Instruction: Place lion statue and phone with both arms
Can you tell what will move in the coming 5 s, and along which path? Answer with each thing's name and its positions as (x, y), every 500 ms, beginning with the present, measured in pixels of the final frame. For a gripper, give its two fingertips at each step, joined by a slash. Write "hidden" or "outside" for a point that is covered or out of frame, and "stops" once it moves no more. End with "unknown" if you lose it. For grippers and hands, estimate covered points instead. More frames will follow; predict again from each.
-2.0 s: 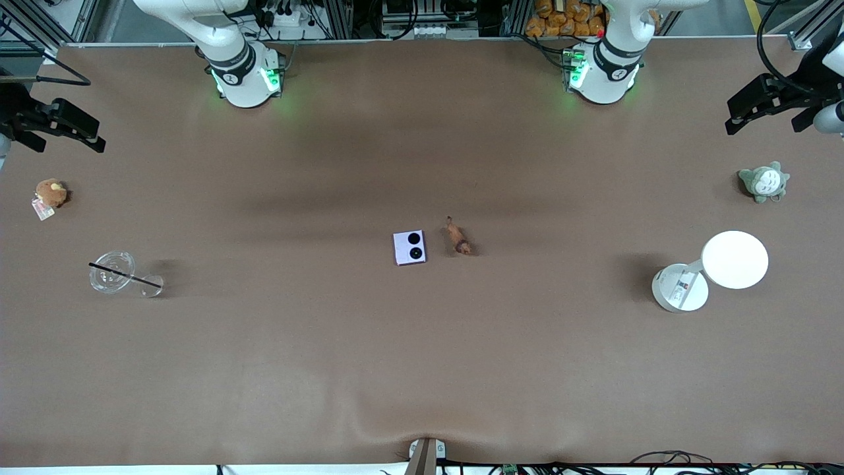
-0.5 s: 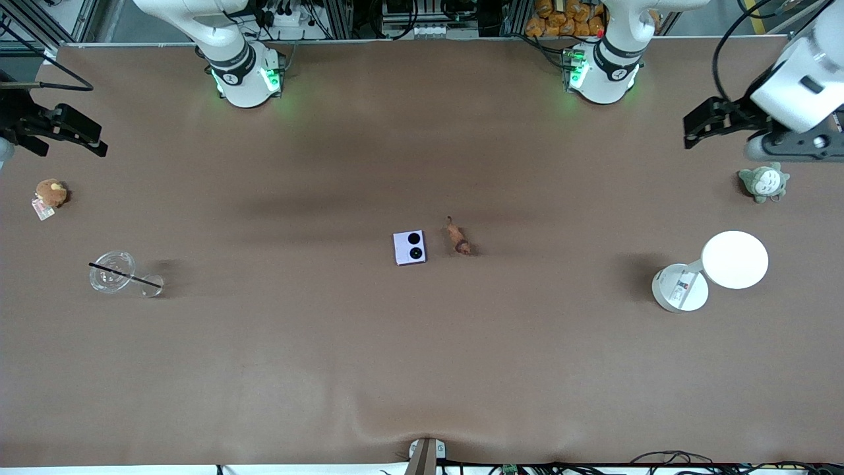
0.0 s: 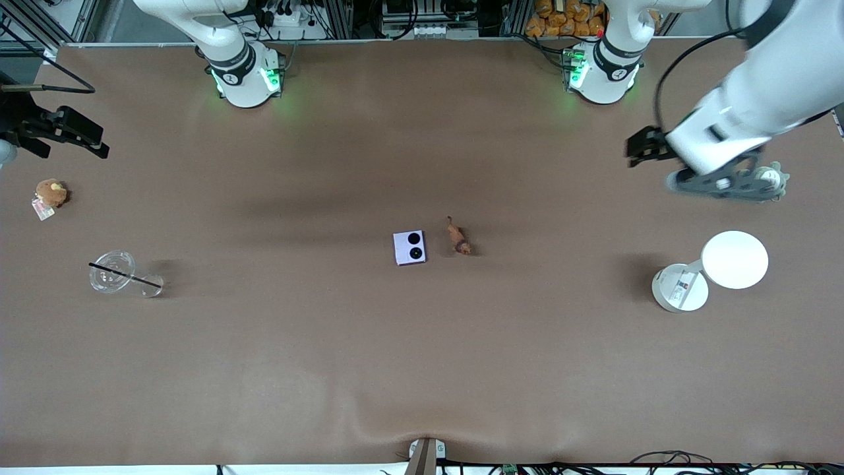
robot's left gripper: (634, 165)/(687, 171) (523, 190)/(568, 184) (480, 215)/(517, 199) (454, 226)/(487, 208) (447, 241)/(476, 223) (447, 245)/(470, 229) (455, 246)/(465, 239) (489, 262)/(501, 256) (535, 279)/(549, 275) (565, 281)/(579, 278) (596, 282)/(610, 281)
robot's right gripper: (52, 154)/(106, 154) (58, 155)/(113, 154) (62, 157)/(115, 156) (63, 159)/(116, 158) (66, 162)/(119, 161) (67, 162)/(120, 162) (70, 165)/(122, 164) (132, 188)/(180, 186) (276, 223)/(318, 218) (368, 233)/(404, 232) (385, 240)/(419, 241)

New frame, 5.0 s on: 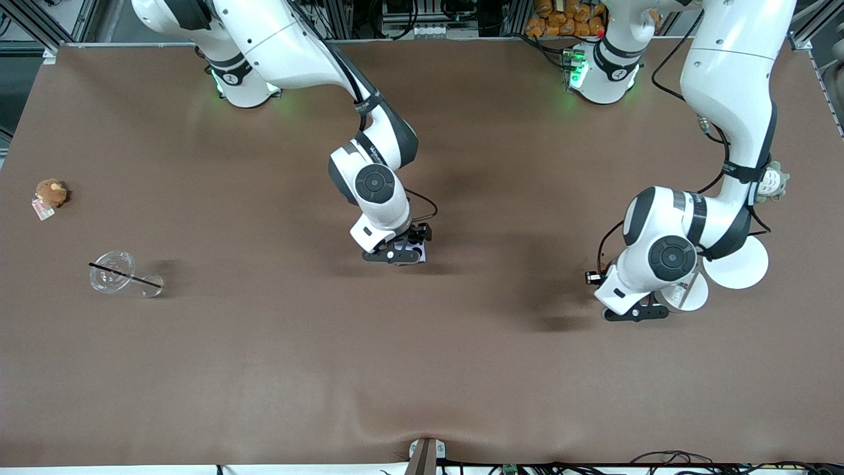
lavender flip phone: (410, 247) hidden hidden hidden (369, 277) (273, 293) (208, 302) (186, 302) stops
robot's left gripper: (598, 282)/(612, 281) (613, 285)/(627, 285) (626, 286)/(639, 286) (630, 289)/(644, 289) (621, 296)/(660, 296) (620, 267)/(665, 268) (633, 232)/(685, 234) (659, 205)/(717, 206) (668, 182)/(730, 182) (698, 163)/(763, 162) (731, 138)/(795, 137)
robot's right gripper: (385, 241)/(419, 241) (395, 245)/(428, 244) (393, 250)/(426, 249) (392, 253)/(425, 251) (383, 268)/(412, 272) (244, 298)/(276, 301) (187, 311)/(217, 308) (167, 307)/(196, 306) (164, 307)/(198, 305) (161, 315)/(198, 309) (119, 271)/(165, 261)

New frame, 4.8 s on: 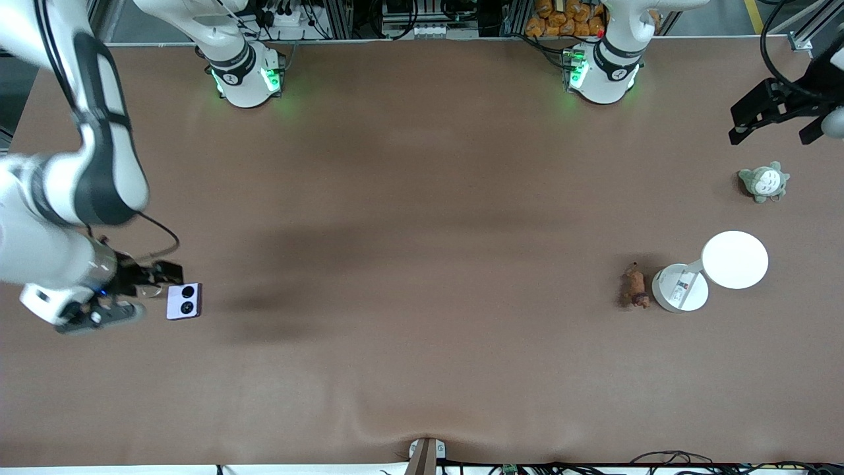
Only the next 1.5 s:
robot's left gripper: (732, 144)/(797, 143) (724, 139)/(786, 137) (721, 134)/(779, 133) (711, 130)/(768, 128)
robot's right gripper: (137, 292)/(180, 282) (109, 218)/(158, 210) (86, 160)/(138, 159) (52, 149)/(103, 152)

